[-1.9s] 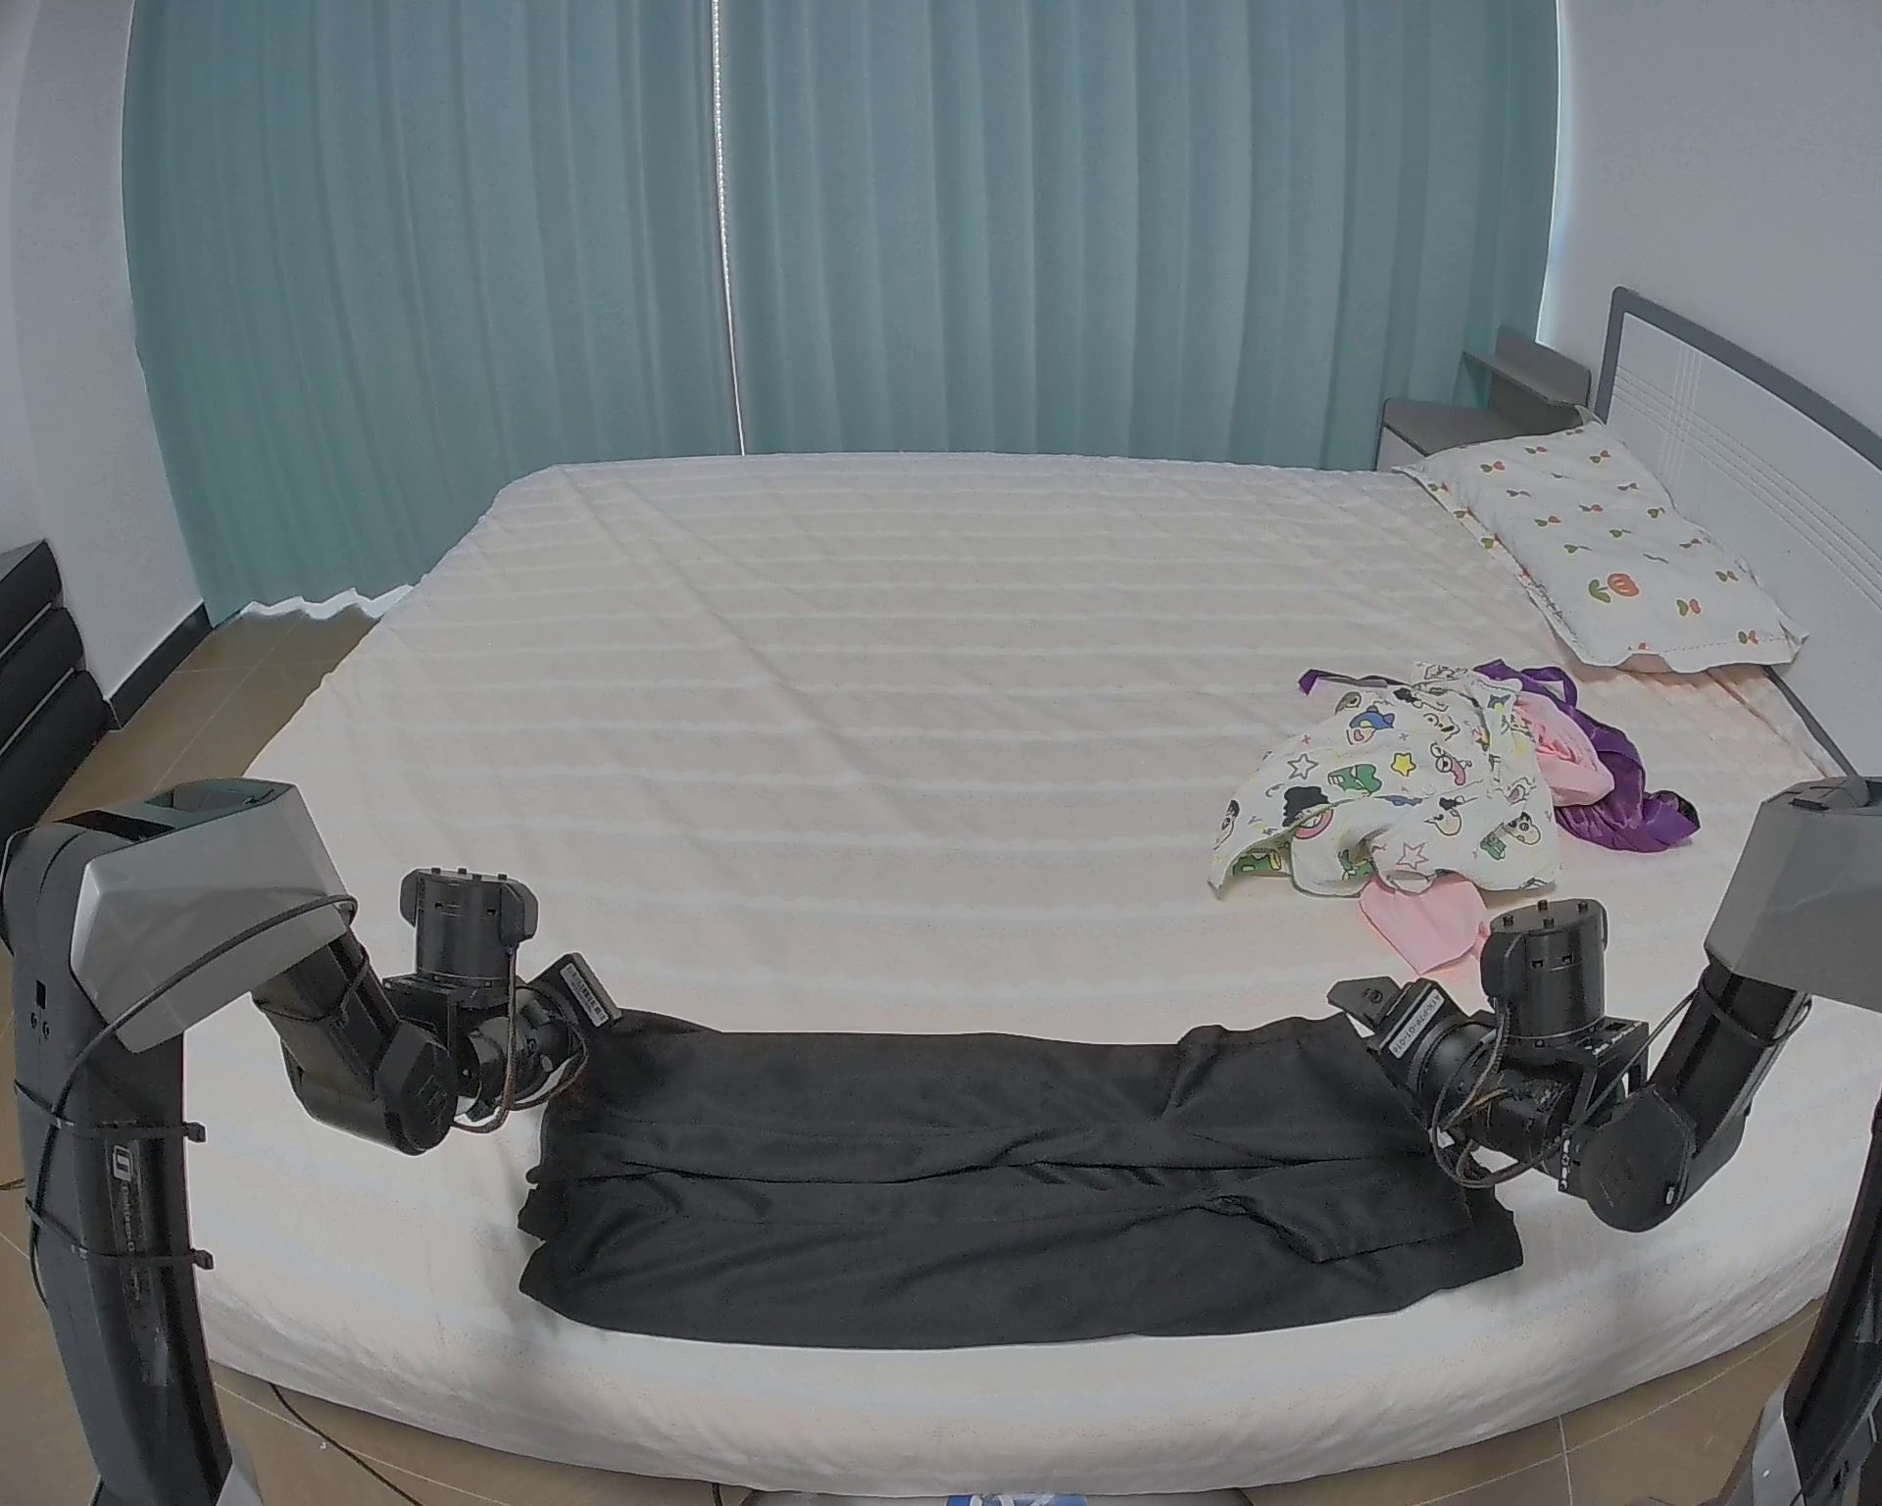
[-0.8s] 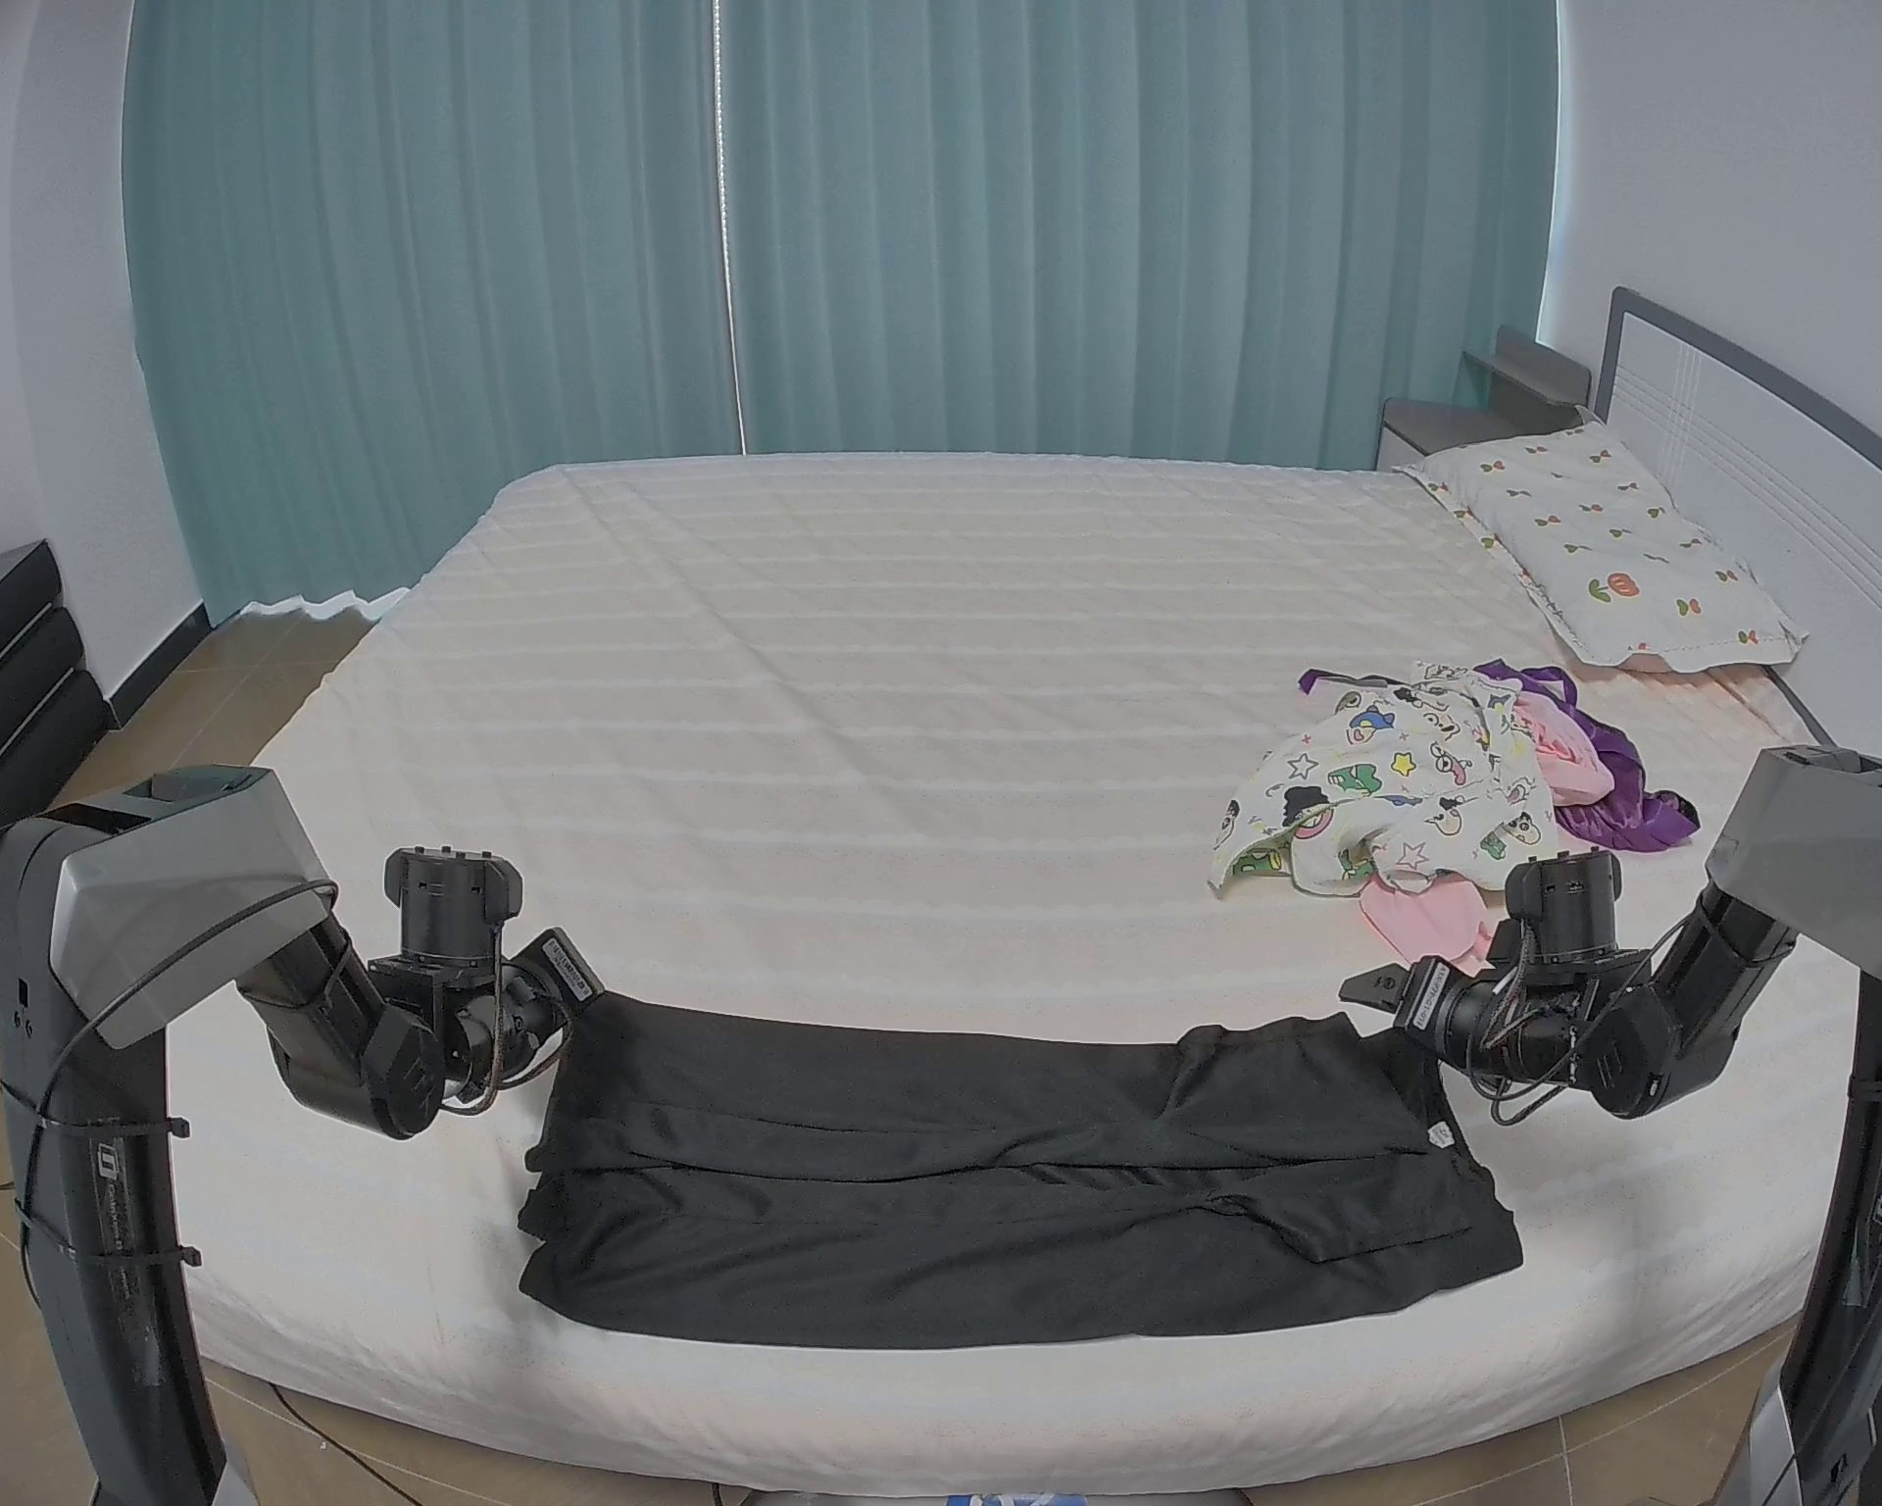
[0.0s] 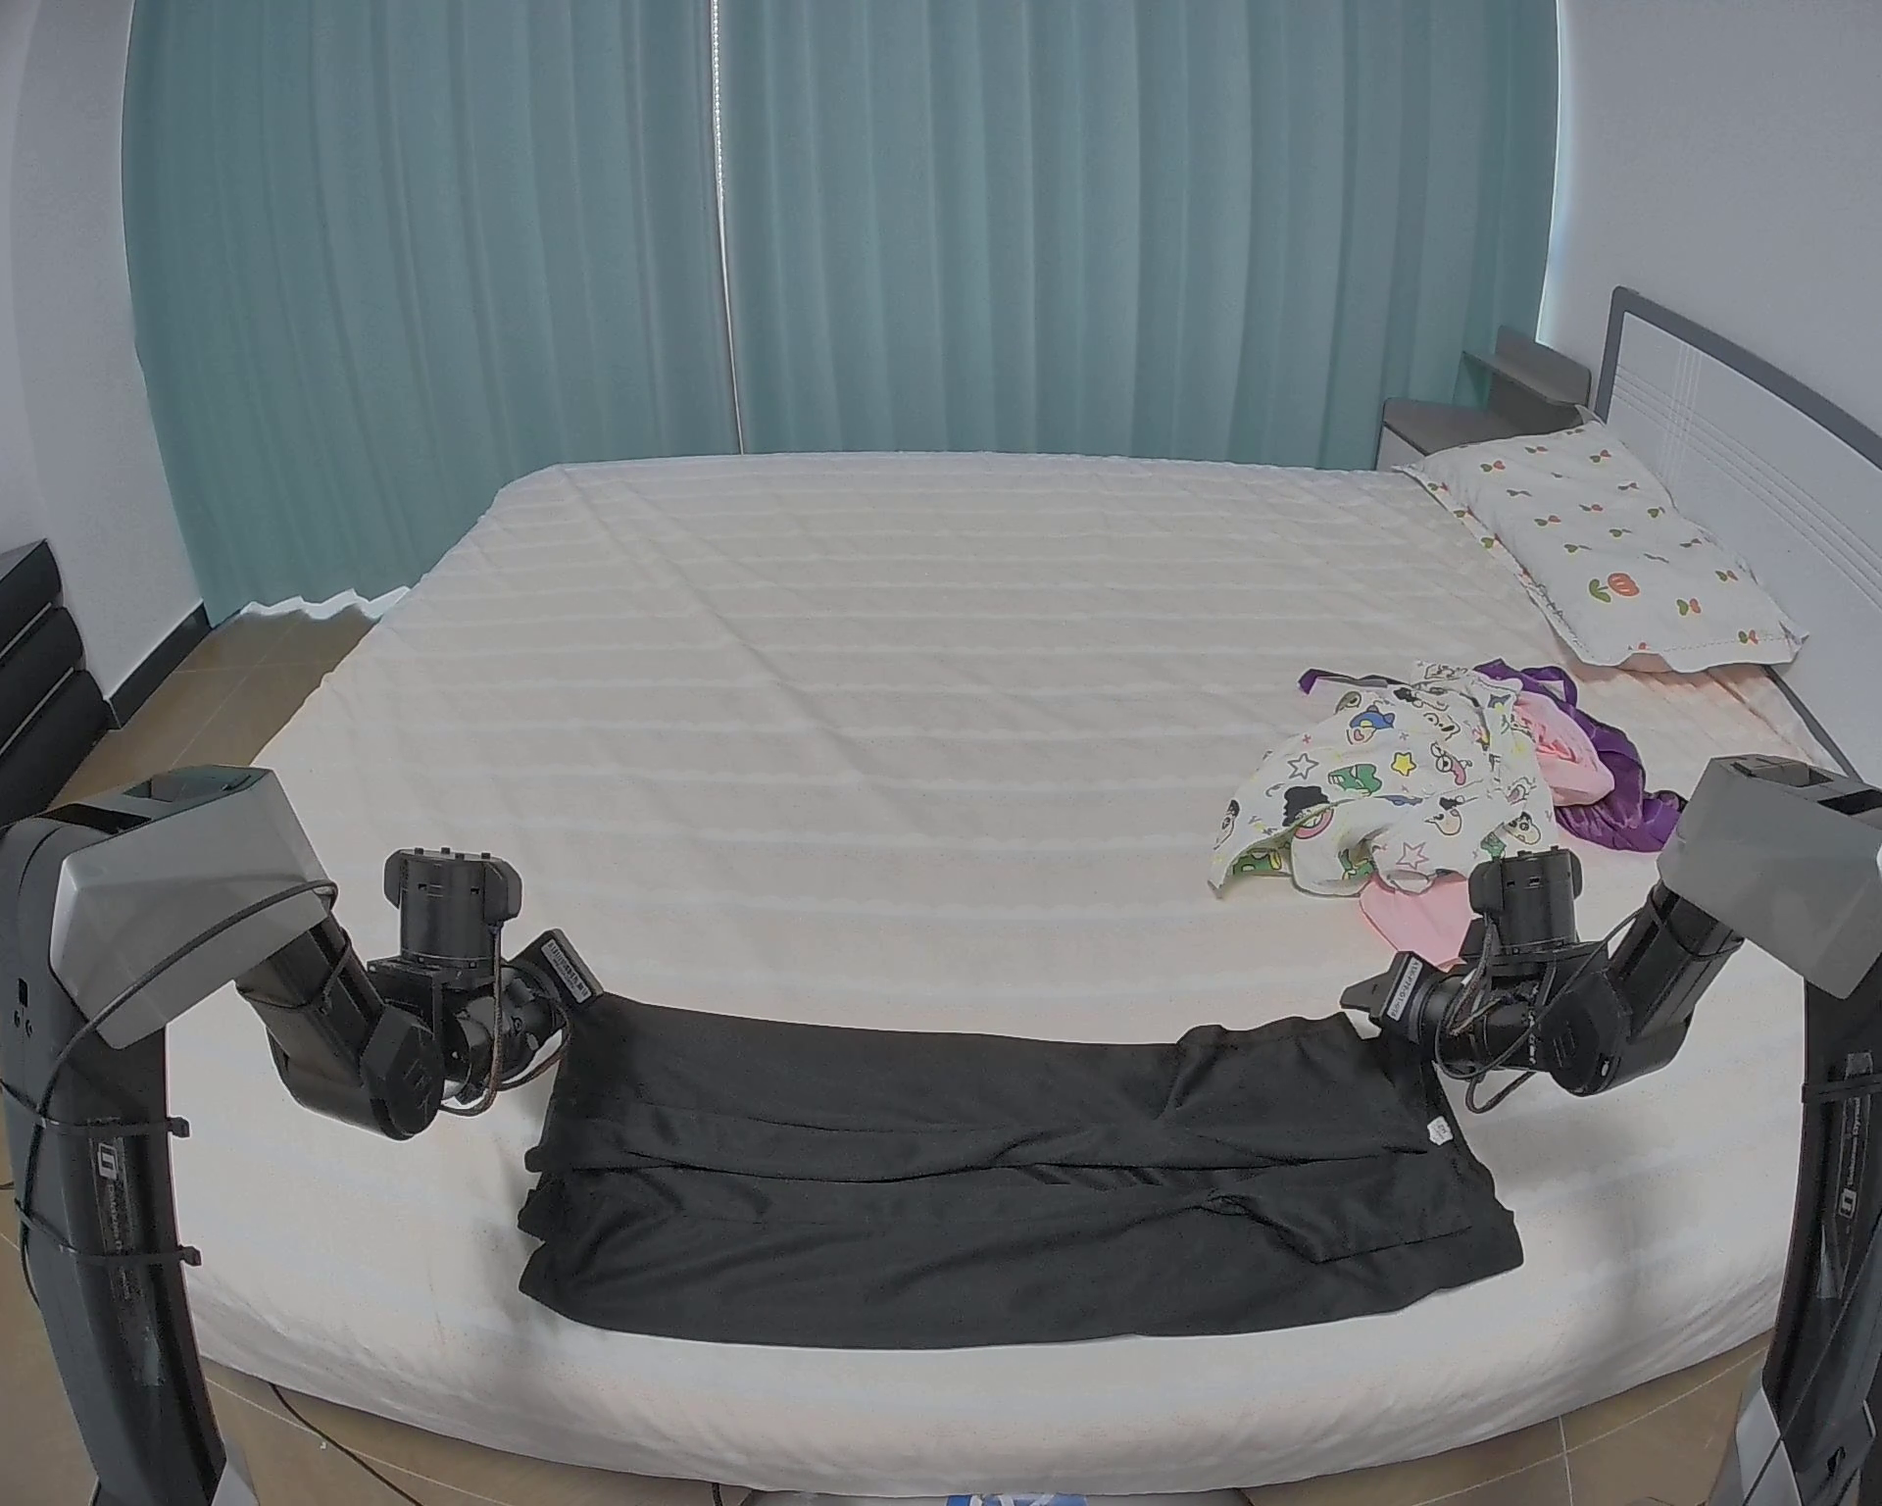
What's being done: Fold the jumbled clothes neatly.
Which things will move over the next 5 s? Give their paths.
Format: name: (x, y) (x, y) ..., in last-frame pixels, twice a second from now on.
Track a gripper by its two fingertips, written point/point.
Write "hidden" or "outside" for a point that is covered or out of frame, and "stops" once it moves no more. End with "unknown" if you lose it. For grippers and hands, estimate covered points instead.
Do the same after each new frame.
robot's left gripper: (564, 988)/(569, 984) (558, 978)/(563, 974) (554, 980)/(559, 975) (517, 1016)/(603, 942) (517, 1095)/(620, 1024) (537, 1120)/(647, 1055) (523, 1175)/(636, 1116) (545, 1136)/(634, 1086) (551, 1059)/(557, 1055) (538, 1045)/(544, 1040) (533, 1023)/(539, 1018)
robot's right gripper: (1359, 997)/(1397, 1021) (1426, 994)/(1430, 998) (1438, 988)/(1442, 992) (1410, 941)/(1483, 1010) (1435, 956)/(1507, 1036) (1426, 981)/(1501, 1061) (1417, 1008)/(1494, 1085) (1408, 1013)/(1486, 1090) (1409, 1014)/(1485, 1091) (1410, 1012)/(1486, 1090) (1377, 1019)/(1457, 1100)

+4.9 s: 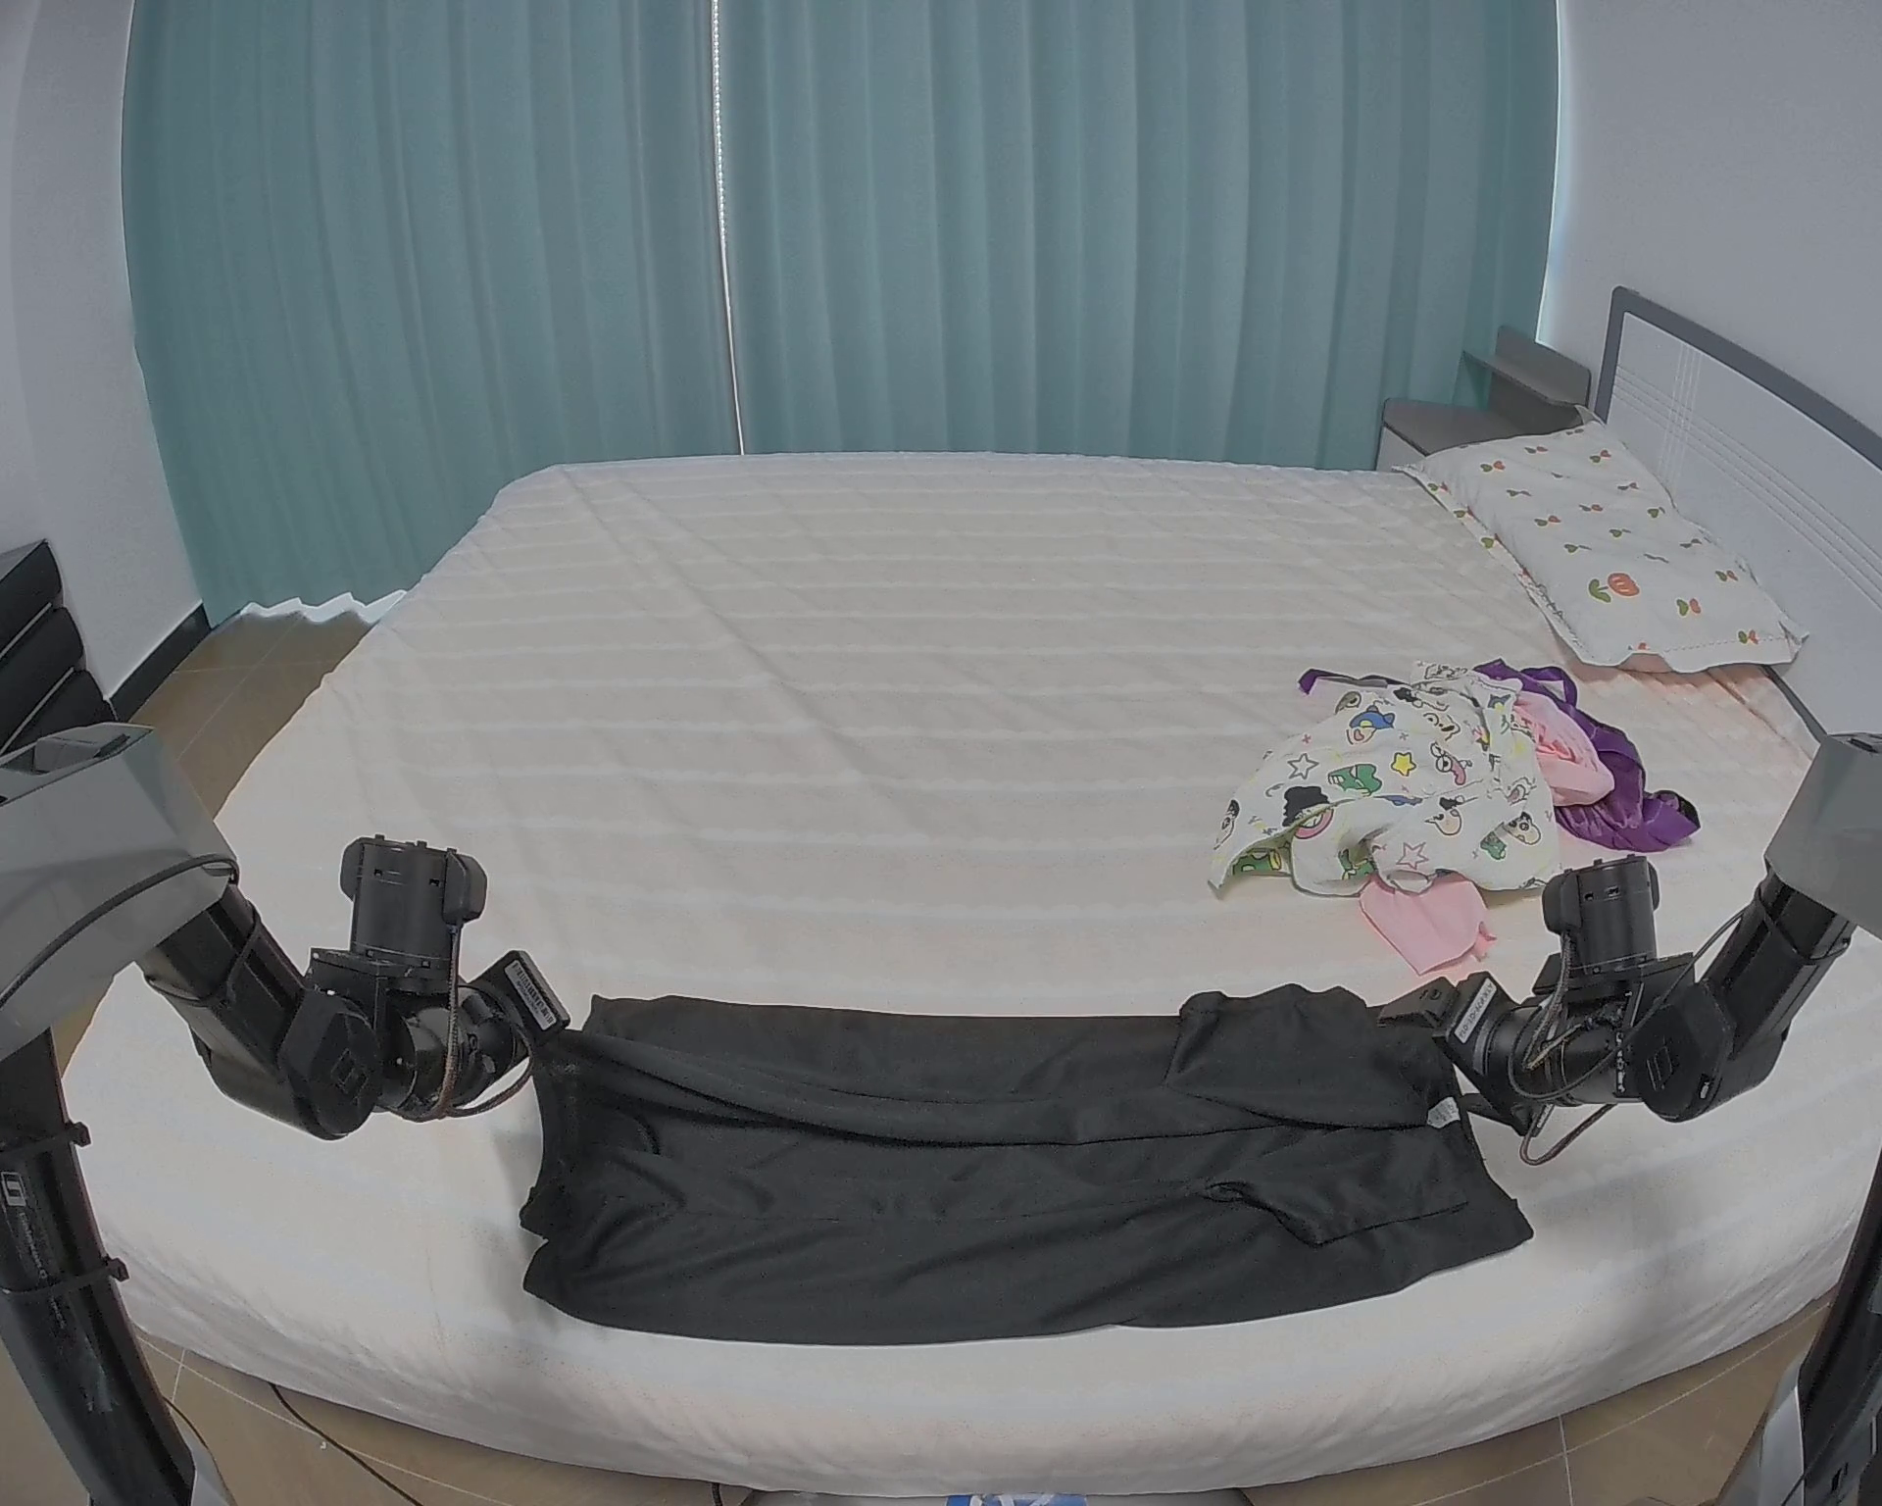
black shirt: (1015, 1168) (1015, 1168) (1015, 1168) (1012, 1146) (1009, 1125) (1006, 1103) (1013, 1142) (1019, 1166) stops
robot's left gripper: (532, 1027)/(538, 1022) (534, 1011)/(539, 1006) (534, 1006)/(539, 1002) (534, 1003)/(539, 998) (531, 974)/(536, 969) (522, 861)/(526, 855) (514, 988)/(520, 983) (542, 1080)/(547, 1076) (493, 1114)/(596, 1051) (483, 1153)/(595, 1098) (528, 1160)/(640, 1113)
robot's right gripper: (1386, 1012)/(1463, 1094) (1344, 1036)/(1428, 1120) (1319, 1049)/(1406, 1132) (1324, 1048)/(1387, 1111) (1366, 1060)/(1370, 1065) (1378, 862)/(1381, 869) (1394, 991)/(1398, 995) (1391, 1064)/(1395, 1068) (1348, 1020)/(1435, 1096) (1388, 1024)/(1474, 1103) (1385, 1035)/(1474, 1110)

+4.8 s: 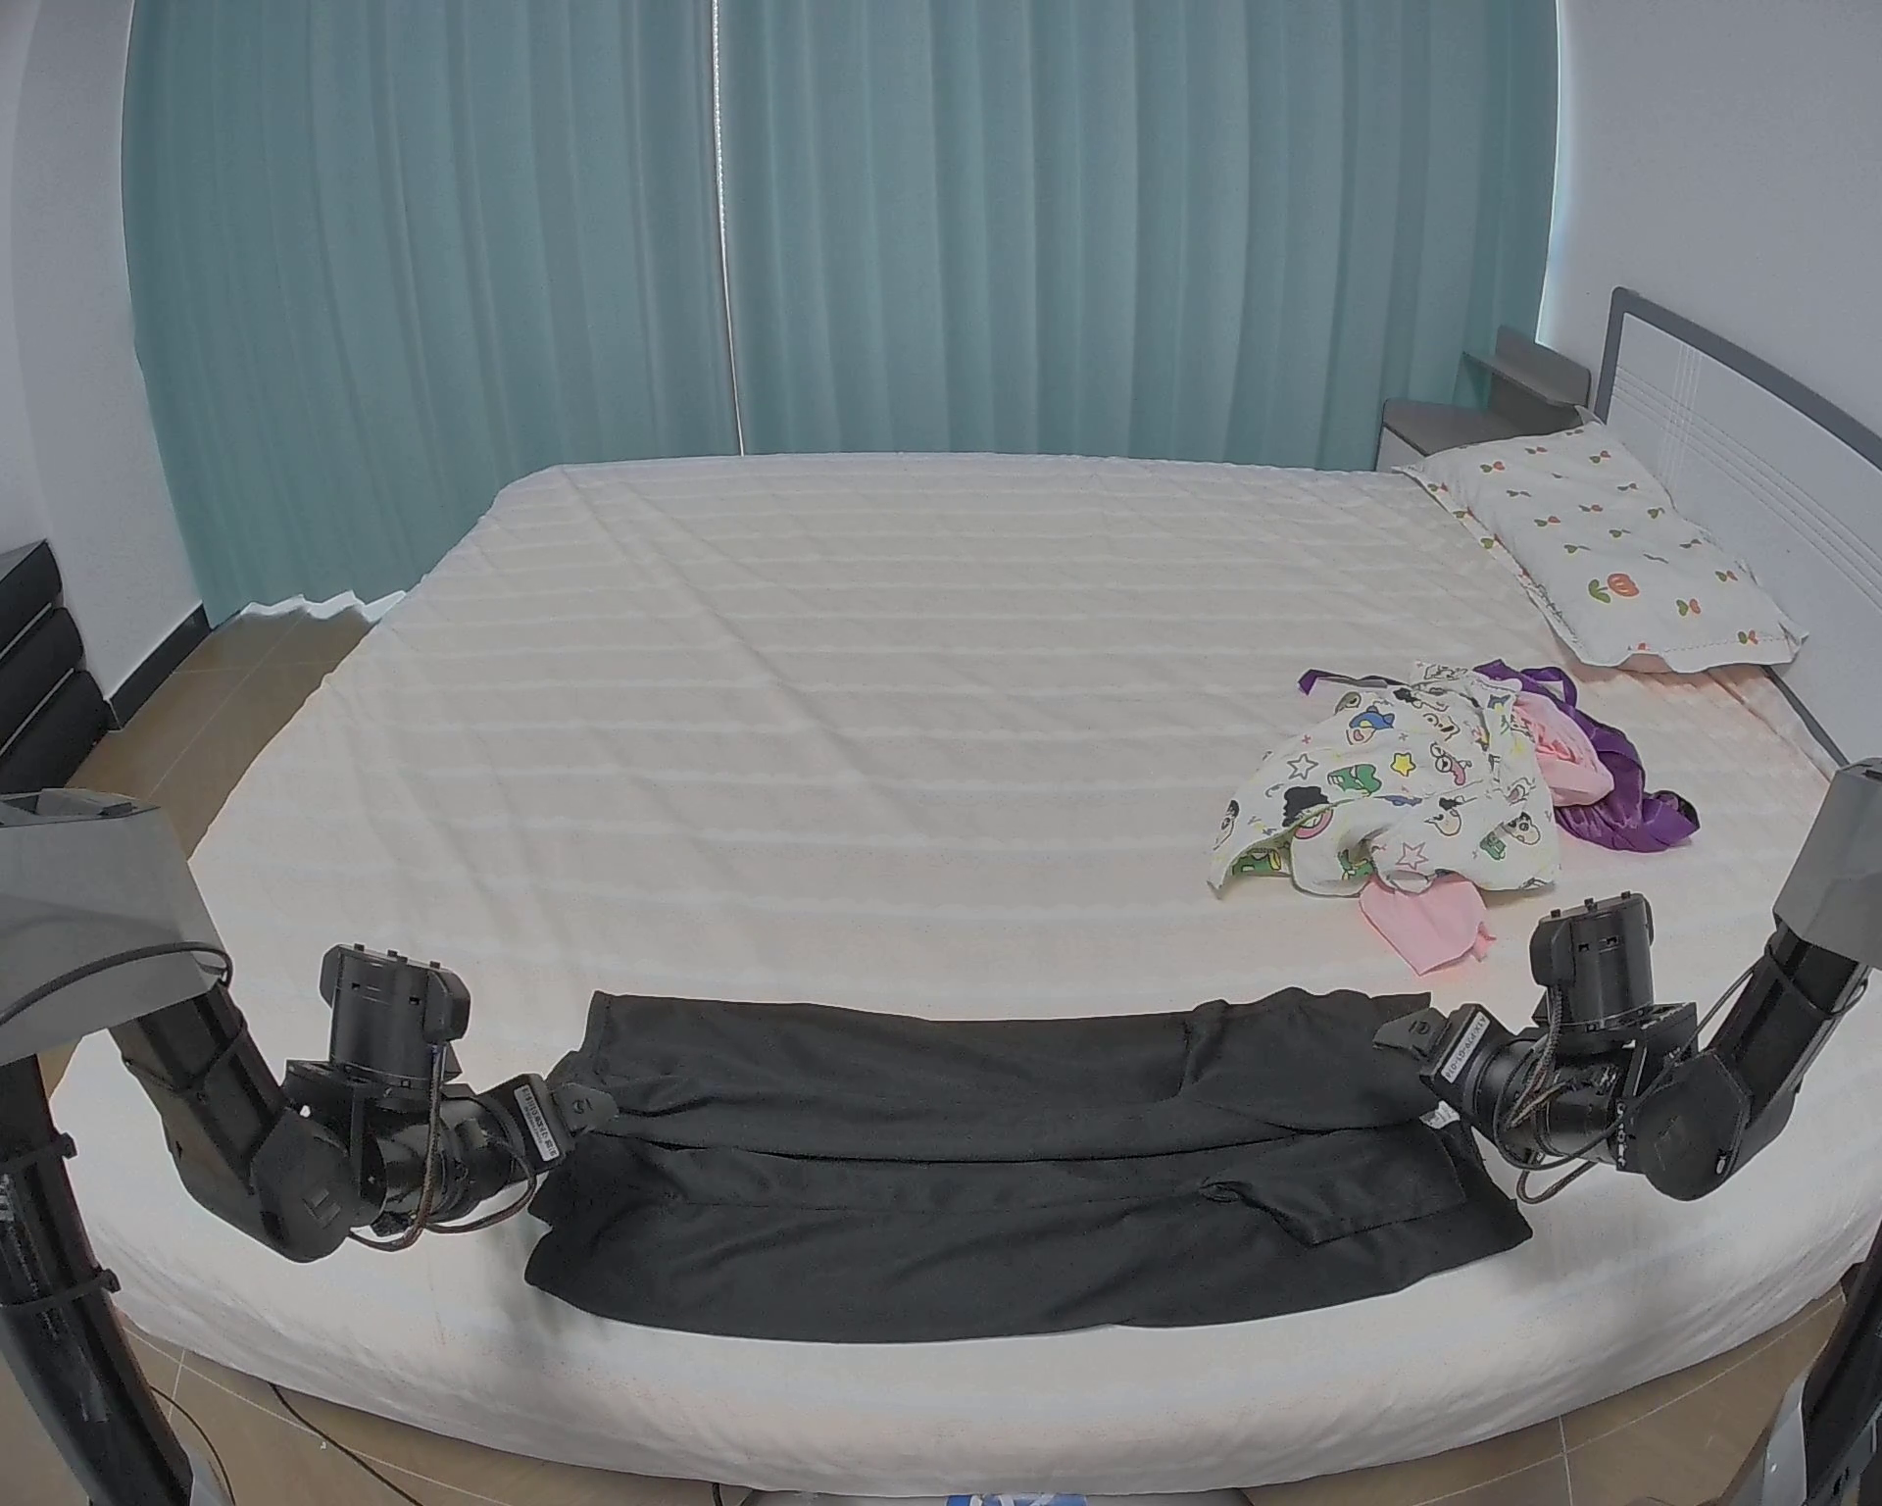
robot's left gripper: (501, 1156)/(614, 1106) (578, 1159)/(600, 1150) (534, 1135)/(540, 1132) (497, 1149)/(587, 1105) (487, 1154)/(596, 1101) (487, 1154)/(596, 1101) (488, 1148)/(596, 1095) (485, 1153)/(593, 1097) (511, 1226)/(628, 1183) (518, 1263)/(638, 1227) (541, 1260)/(592, 1245)
robot's right gripper: (1386, 1031)/(1474, 1109) (1382, 1039)/(1470, 1115) (1380, 1050)/(1467, 1125) (1387, 1060)/(1477, 1126) (1354, 1094)/(1447, 1130) (1366, 1131)/(1434, 1146) (1425, 1105)/(1430, 1107) (1407, 1091)/(1463, 1115) (1415, 1096)/(1501, 1136) stops

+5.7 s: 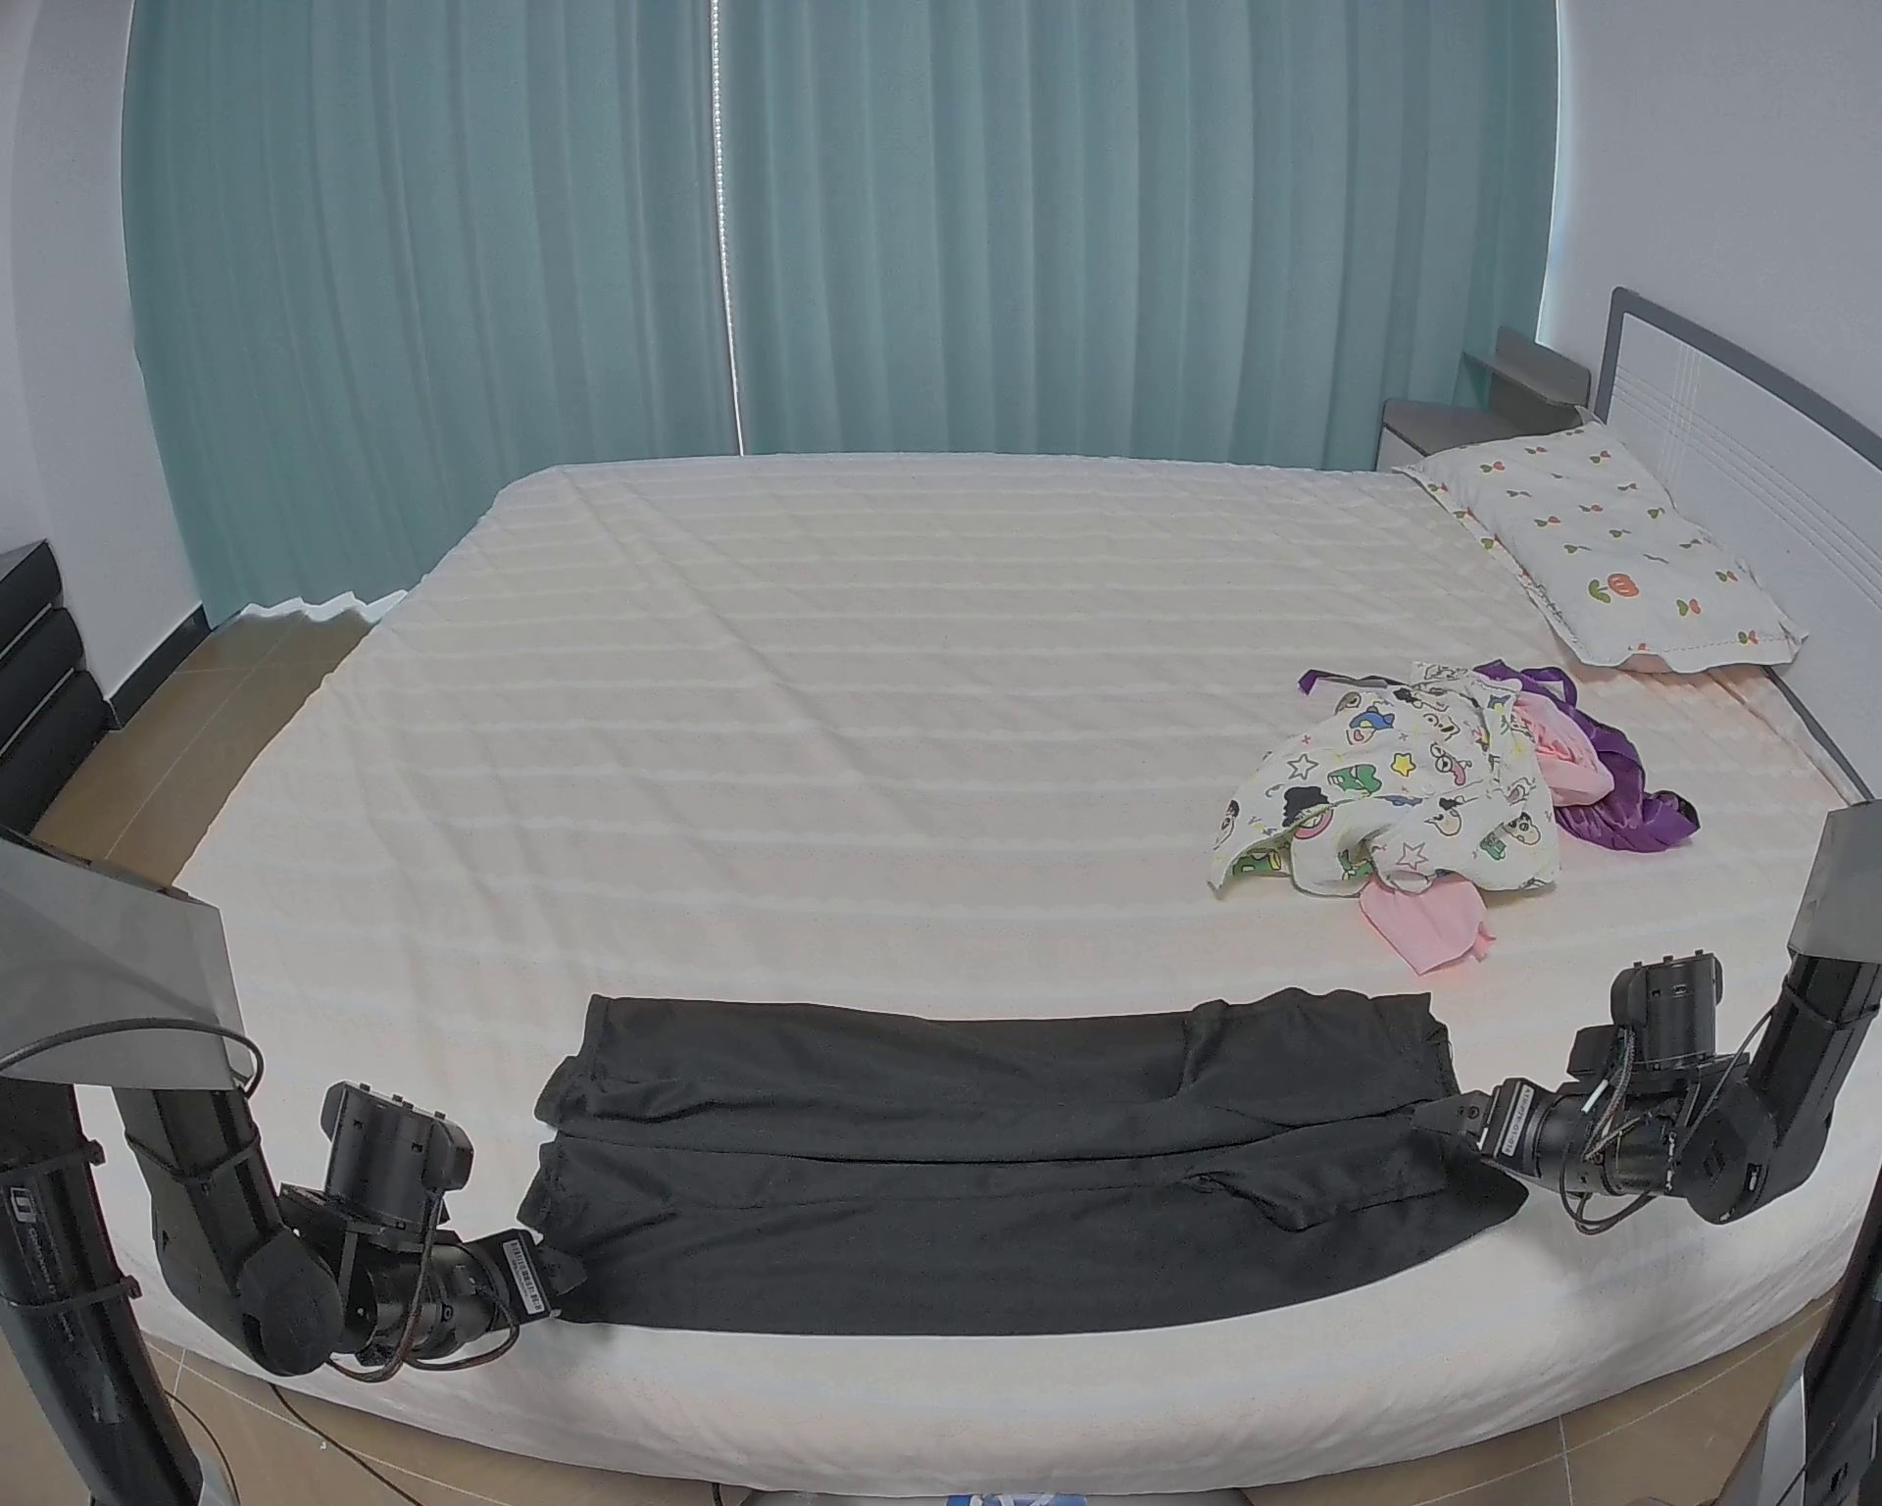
black shirt: (1009, 1165) (1009, 1165) (1009, 1165) (1008, 1165) (1006, 1165) (1004, 1165) (1003, 1165) (1004, 1147) (1005, 1118) (1003, 1109) (987, 1107)
robot's left gripper: (477, 1300)/(585, 1269) (468, 1162)/(586, 1110) (526, 1088)/(647, 1046) (551, 1104)/(667, 1065) (561, 1128)/(680, 1096) (613, 1131)/(635, 1126) (604, 1127)/(614, 1125) (596, 1133)/(607, 1131) (585, 1103)/(595, 1100) (588, 1067)/(598, 1062) (625, 1066)/(636, 1061)

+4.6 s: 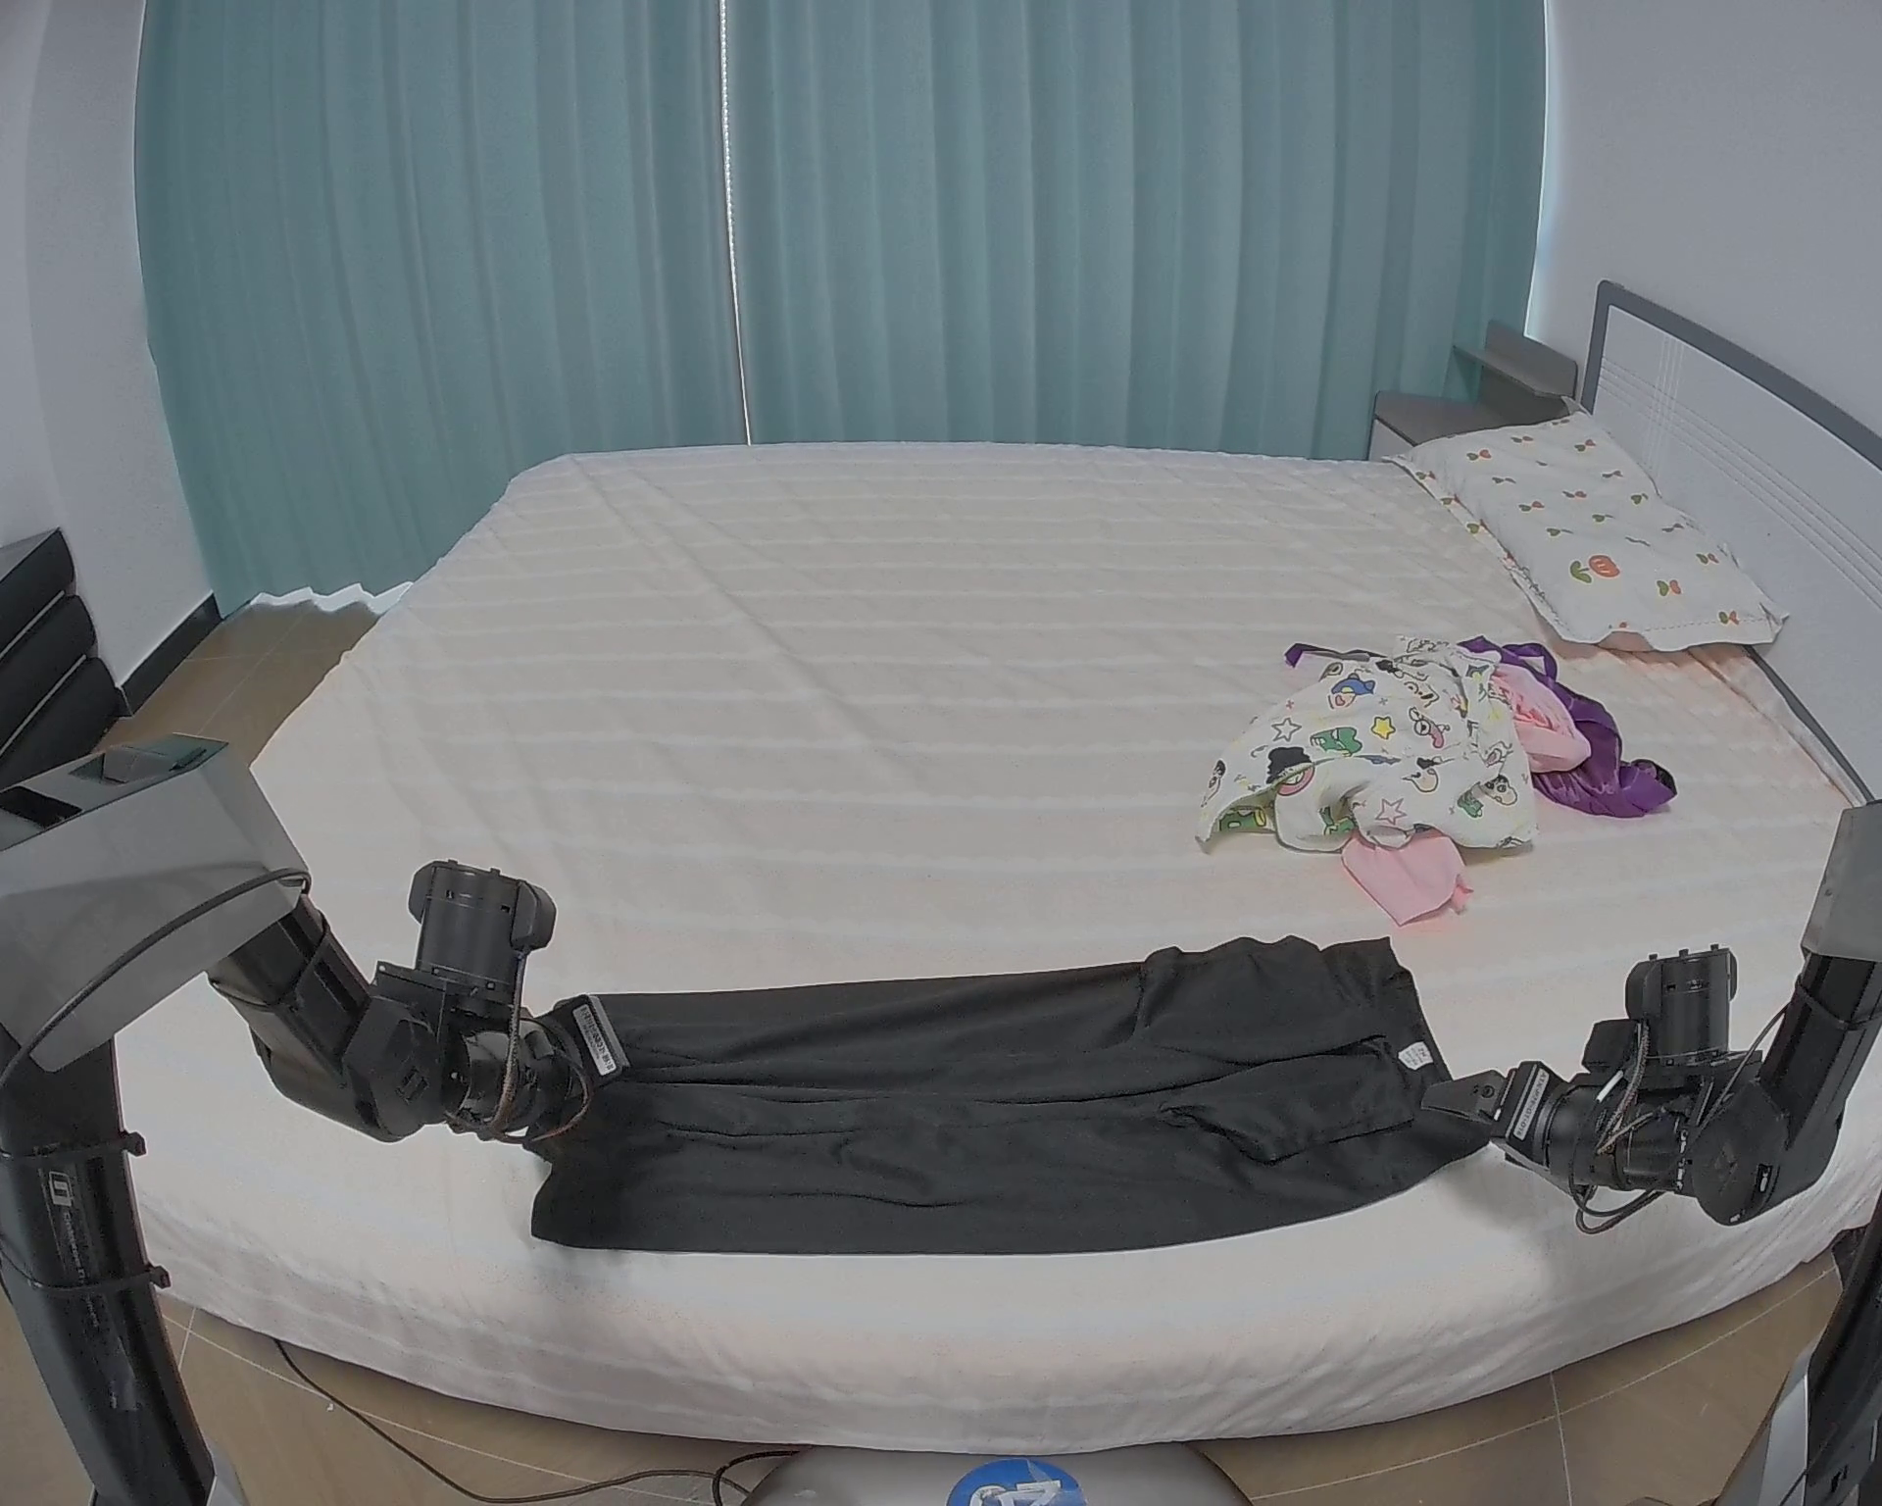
black shirt: (1003, 1109) (982, 1107) (945, 1106) (872, 1106) (805, 1115) (800, 1122) (806, 1124) (809, 1106) (819, 1071) (844, 1072) (876, 1079)
robot's left gripper: (591, 1072)/(601, 1067) (639, 1063)/(649, 1058) (714, 1008)/(725, 1003) (800, 964)/(811, 958) (870, 957)/(881, 951) (904, 987)/(963, 948) (846, 1029)/(969, 945) (708, 1093)/(824, 1005) (644, 1085)/(743, 982) (634, 1084)/(716, 969) (612, 1106)/(682, 984)
robot's right gripper: (1433, 1091)/(1512, 1146) (1432, 1091)/(1509, 1146) (1431, 1091)/(1509, 1146) (1430, 1087)/(1504, 1149) (1428, 1086)/(1502, 1148) (1424, 1094)/(1499, 1155) (1424, 1097)/(1498, 1159) (1414, 1076)/(1493, 1135) (1237, 1026)/(1342, 1067) (1111, 1044)/(1228, 1071) (1074, 1082)/(1204, 1079)

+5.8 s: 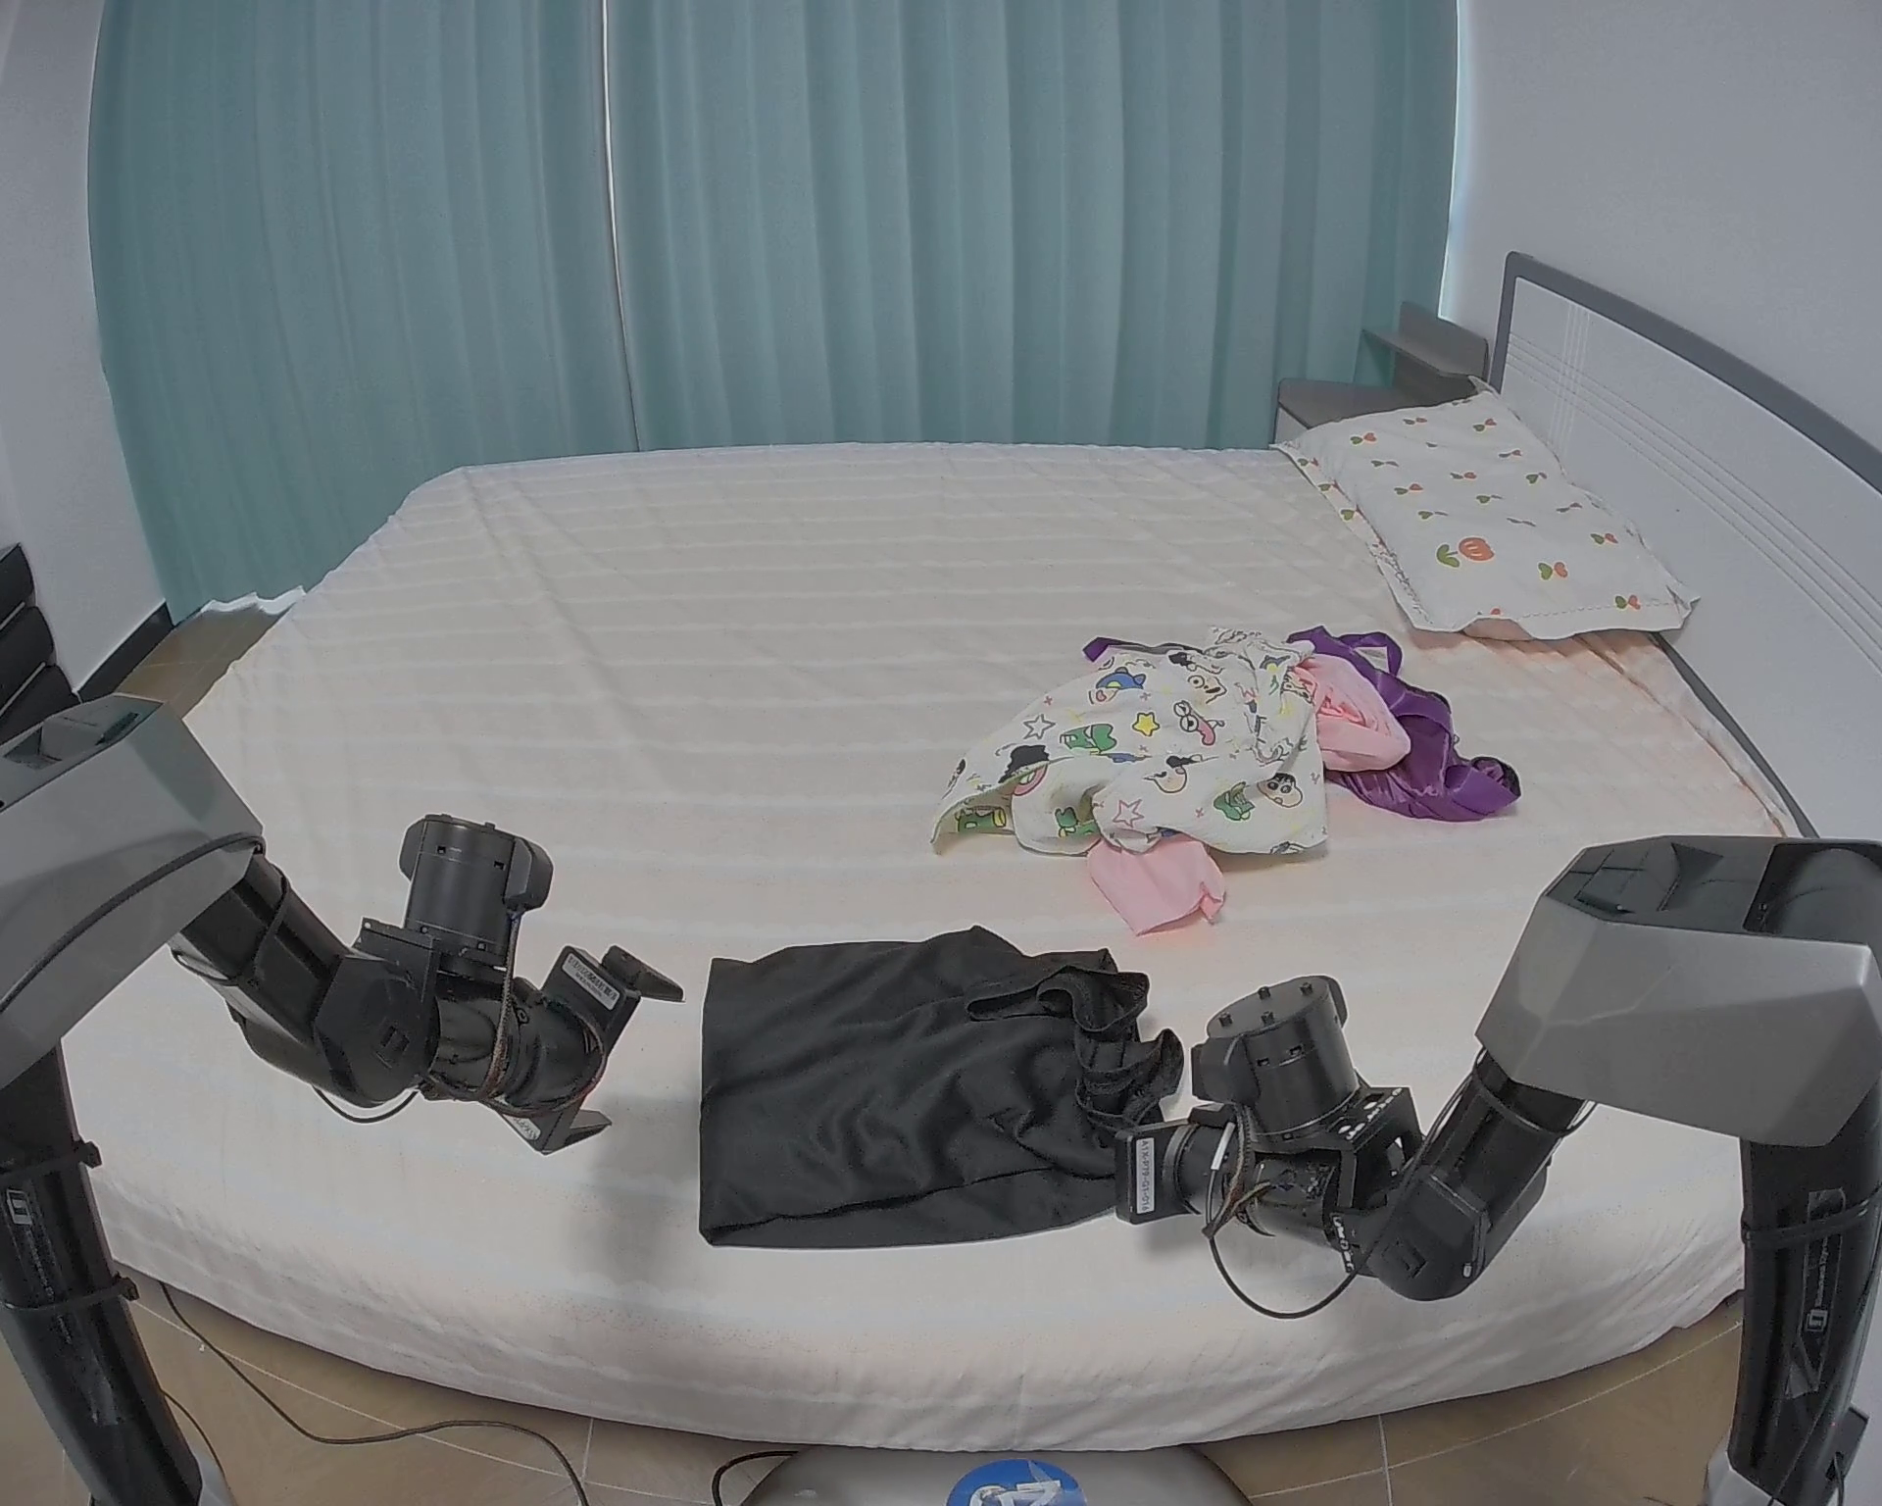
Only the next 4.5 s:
black shirt: (926, 1091) (932, 1091) (932, 1091) (932, 1091) (935, 1121) (960, 1142) (1004, 1148) (1021, 1150) stops
robot's right gripper: (1133, 1133)/(1142, 1132) (1148, 1144)/(1236, 1132) (1119, 1064)/(1248, 1056) (1081, 1068)/(1211, 1058) (1079, 1070)/(1209, 1060) (1077, 1064)/(1207, 1055) (1045, 1054)/(1177, 1044) (1085, 1036)/(1216, 1014) (1169, 987)/(1291, 998) (1236, 983)/(1346, 1015)

